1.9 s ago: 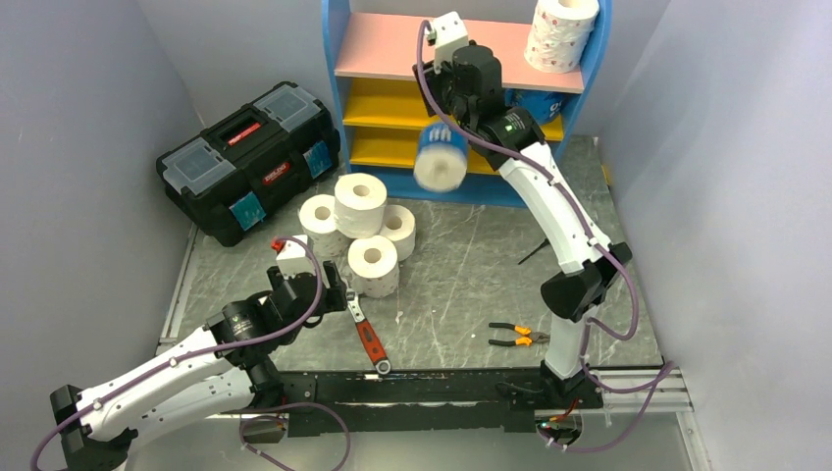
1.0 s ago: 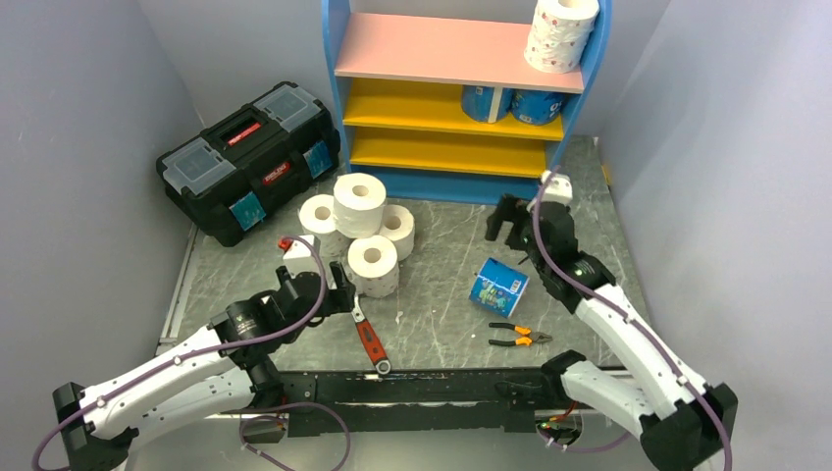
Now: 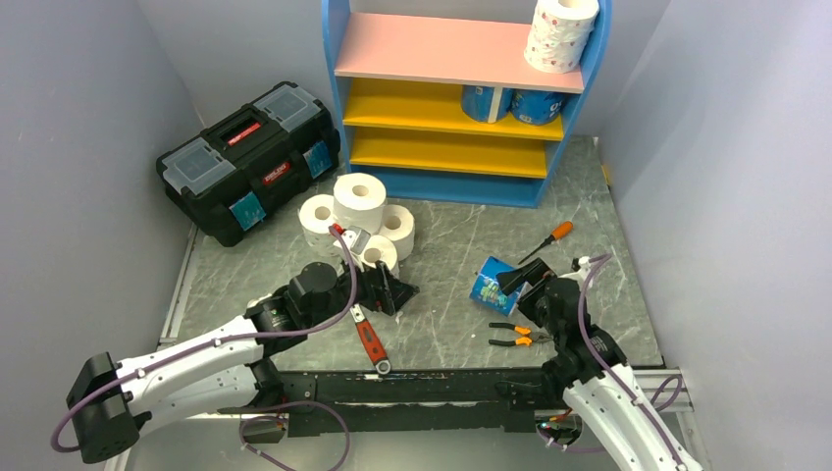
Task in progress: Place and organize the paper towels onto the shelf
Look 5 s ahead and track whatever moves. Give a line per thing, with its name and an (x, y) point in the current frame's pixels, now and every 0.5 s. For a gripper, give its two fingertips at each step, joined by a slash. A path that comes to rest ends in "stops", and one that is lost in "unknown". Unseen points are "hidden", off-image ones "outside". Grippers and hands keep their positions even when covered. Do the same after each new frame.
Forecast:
blue-wrapped paper roll: (498, 286) (494, 284) (495, 276) (450, 290) stops
robot's left gripper: (393, 276)/(417, 287) (394, 277)/(417, 288) (386, 281)/(411, 291) (373, 291)/(400, 300) (368, 293)/(395, 301) (367, 293)/(394, 300) (361, 294)/(388, 301) (348, 299)/(375, 305) stops
robot's right gripper: (500, 275)/(523, 297) (494, 272)/(511, 287) (494, 269)/(508, 274) (435, 284)/(455, 278) (427, 279)/(465, 268) (468, 264)/(504, 272) (431, 276)/(457, 268) (424, 299)/(441, 275) (435, 290)/(458, 268) (463, 261)/(497, 271) (461, 283)/(488, 309)

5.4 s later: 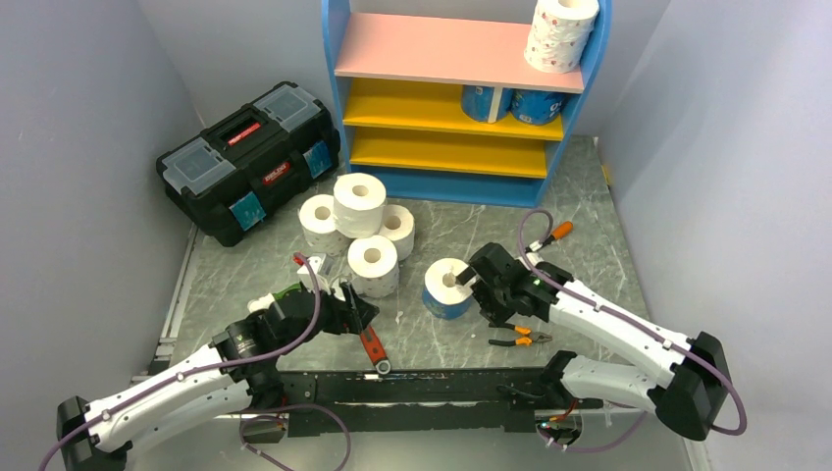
blue-wrapped paper roll: (449, 289) (449, 289) (449, 289) (449, 289) (449, 289) (449, 289) (441, 256) (437, 217) (439, 171) (438, 137) (435, 124)
robot's right gripper: (460, 281)/(482, 309) (448, 280)/(464, 304) (453, 286)/(464, 308) (455, 277)/(470, 307) (456, 277)/(469, 301) (455, 285)/(465, 302) (452, 283)/(462, 299) (452, 196)/(461, 213) (451, 151)/(461, 168) (450, 139)/(459, 156) (447, 123)/(455, 141)

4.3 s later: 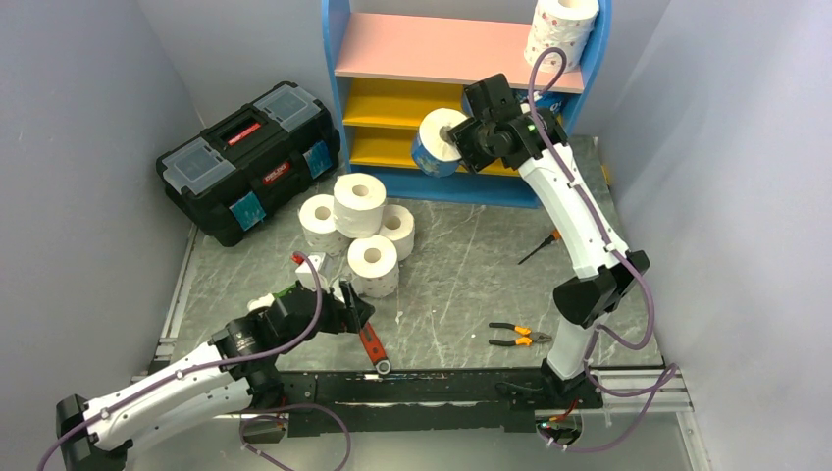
blue-wrapped paper roll: (439, 142) (436, 129) (433, 116) (432, 116) (429, 116) (424, 116) (419, 115) (415, 115) (409, 115) (404, 118) (402, 117)
robot's left gripper: (343, 304)/(373, 307) (340, 306)/(370, 310) (340, 305)/(370, 309) (340, 305)/(370, 309) (340, 305)/(370, 308) (340, 305)/(370, 309) (340, 305)/(370, 309) (340, 305)/(370, 309) (340, 305)/(370, 308) (342, 276)/(374, 280) (352, 197)/(383, 191)
robot's right gripper: (451, 142)/(461, 159) (445, 129)/(454, 147) (446, 119)/(454, 136) (441, 119)/(449, 137) (441, 119)/(448, 136) (436, 107)/(447, 134) (431, 102)/(442, 128) (427, 100)/(441, 132) (424, 95)/(437, 126) stops

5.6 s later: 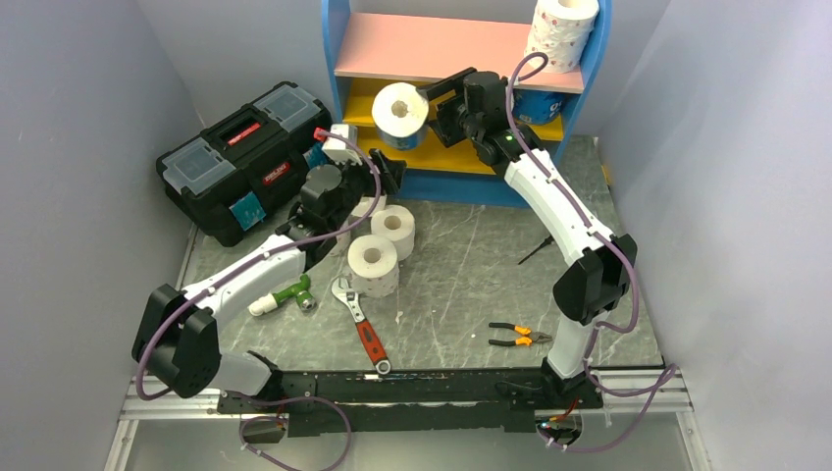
blue-wrapped paper roll: (400, 116) (401, 114) (403, 113) (408, 111) (416, 108) (423, 103) (431, 98) stops
robot's left gripper: (374, 160)/(404, 162) (380, 144)/(411, 150) (383, 128)/(414, 134) (386, 119)/(417, 126) (392, 111)/(423, 118) (399, 103)/(430, 110) (406, 100)/(438, 107) (413, 99)/(444, 107) (393, 119)/(425, 126) (297, 173)/(339, 166) (294, 285)/(329, 280)
robot's right gripper: (420, 89)/(431, 121) (421, 90)/(431, 121) (423, 90)/(433, 121) (427, 95)/(443, 129) (462, 104)/(481, 137) (483, 187)/(509, 207) (485, 239)/(509, 247) (479, 249)/(504, 256) (486, 247)/(513, 254) (491, 245)/(520, 256) (440, 263)/(471, 265)

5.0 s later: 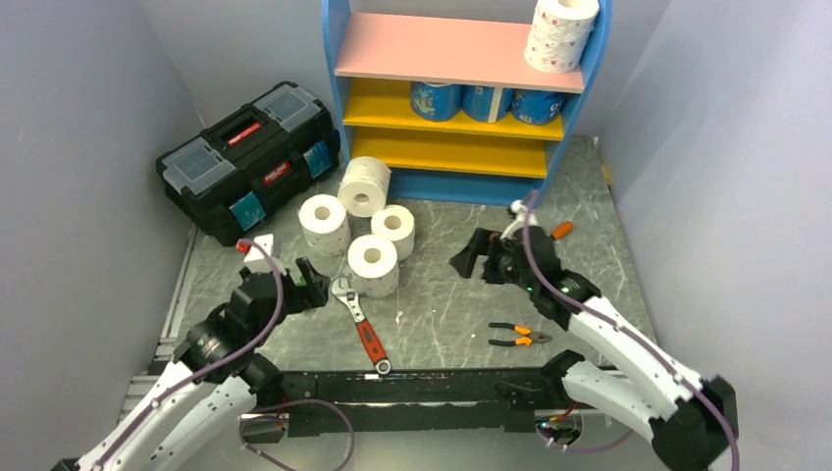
white dotted paper roll: (373, 265) (373, 265) (373, 265) (373, 265) (374, 266) (381, 265) (412, 219) (454, 130) (483, 82) (510, 56) (513, 54)
robot's left gripper: (291, 283)/(327, 278) (304, 288)/(338, 281) (295, 294)/(326, 284) (291, 298)/(322, 287) (291, 298)/(322, 286) (292, 299)/(322, 287) (294, 299)/(325, 287) (303, 297)/(334, 286) (304, 295)/(335, 285) (312, 274)/(344, 267) (364, 127)/(403, 148)
robot's right gripper: (450, 261)/(481, 264) (391, 253)/(425, 251) (377, 259)/(411, 257) (375, 259)/(407, 258) (379, 258)/(399, 257) (389, 258)/(402, 258) (419, 222)/(432, 222) (480, 110)/(493, 114) (503, 78)/(515, 84) (529, 60)/(540, 69) (532, 56)/(541, 66)

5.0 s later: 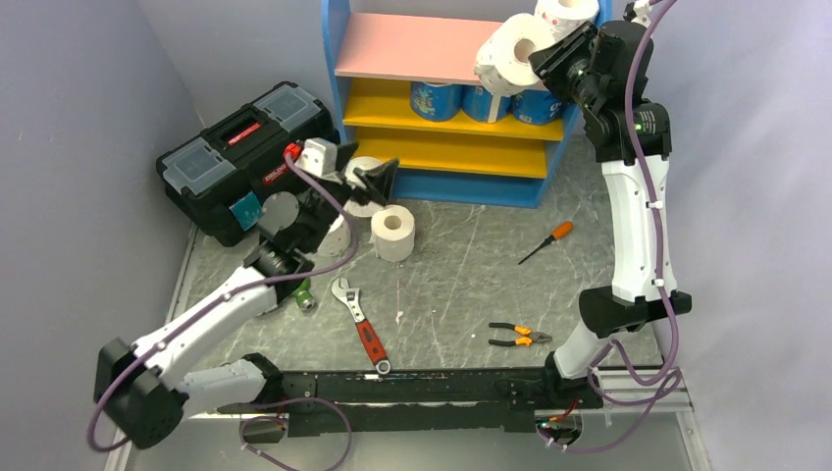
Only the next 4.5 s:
white dotted paper roll: (514, 55) (508, 51) (503, 48) (499, 45) (497, 44) stops
robot's left gripper: (358, 142)/(396, 158) (410, 78)/(447, 114) (445, 56)/(476, 96) (455, 48)/(487, 84) (470, 45)/(502, 80) (468, 41)/(500, 71) (467, 38)/(500, 66) (465, 38)/(499, 63) (466, 34)/(501, 57) (468, 32)/(500, 53)
robot's right gripper: (532, 57)/(541, 67) (526, 51)/(534, 61) (526, 48)/(534, 59) (522, 46)/(530, 57) (518, 42)/(526, 54) (511, 33)/(526, 57) (508, 33)/(526, 61) (514, 39)/(534, 72) (529, 77)/(546, 104) (530, 102)/(546, 127)

